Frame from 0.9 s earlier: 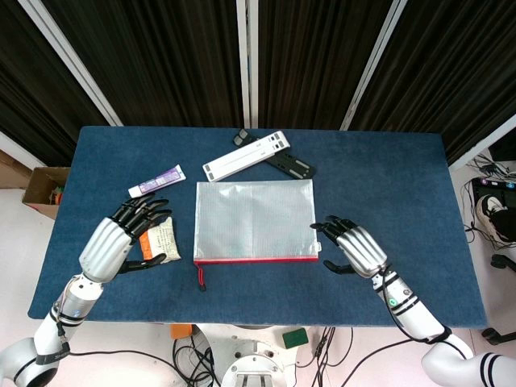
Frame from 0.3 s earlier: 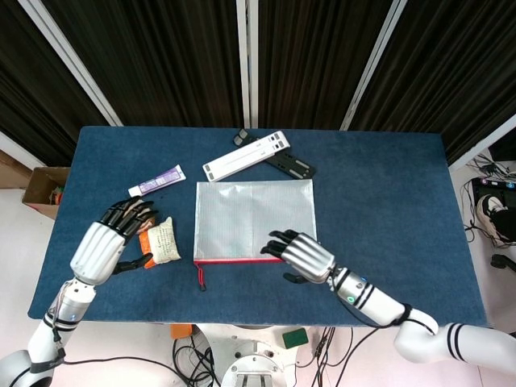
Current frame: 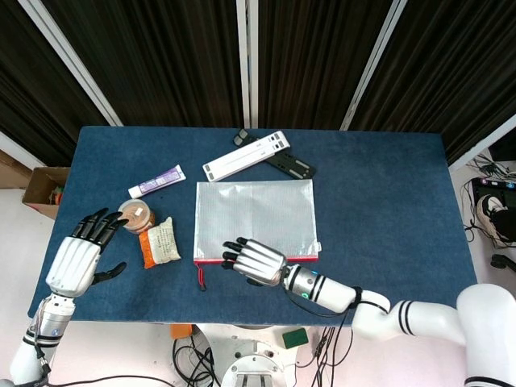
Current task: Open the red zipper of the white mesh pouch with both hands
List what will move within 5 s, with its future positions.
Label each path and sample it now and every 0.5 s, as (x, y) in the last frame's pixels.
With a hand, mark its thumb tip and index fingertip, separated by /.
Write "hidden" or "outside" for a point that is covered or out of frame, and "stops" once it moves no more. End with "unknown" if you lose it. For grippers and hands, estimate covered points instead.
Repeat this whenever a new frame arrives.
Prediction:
left robot hand: (126, 264)/(128, 220) (110, 268)/(108, 223) (109, 268)/(106, 224) (110, 269)/(106, 225) (119, 268)/(116, 225) (164, 255)/(168, 217) (189, 258)/(197, 221) (206, 258)/(215, 225) (208, 254)/(213, 228) (207, 251)/(207, 239) (204, 248)/(203, 240)
right robot hand: (248, 281)/(223, 264) (206, 281)/(193, 268) (202, 286)/(183, 274) (202, 287)/(183, 272) (204, 277)/(189, 264) (213, 267)/(201, 254) (213, 262)/(201, 248) (213, 259)/(202, 244) (216, 258)/(202, 244) (219, 254)/(211, 245) (222, 253)/(217, 246)

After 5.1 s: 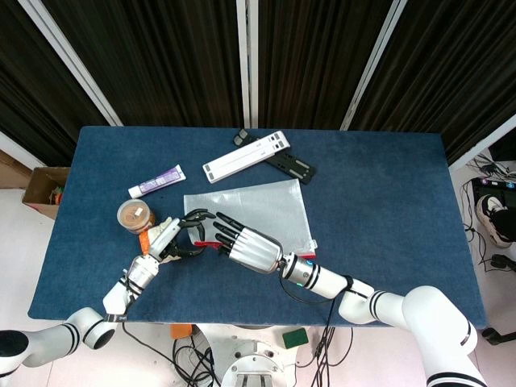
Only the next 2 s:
left robot hand: (203, 248)/(202, 239) (197, 243)/(195, 236) (191, 242)/(189, 235) (185, 248)/(191, 232) (181, 256)/(196, 226)
right robot hand: (223, 252)/(218, 246) (247, 252)/(243, 246) (292, 252)/(289, 245) (328, 255)/(320, 241) (338, 260)/(322, 235)

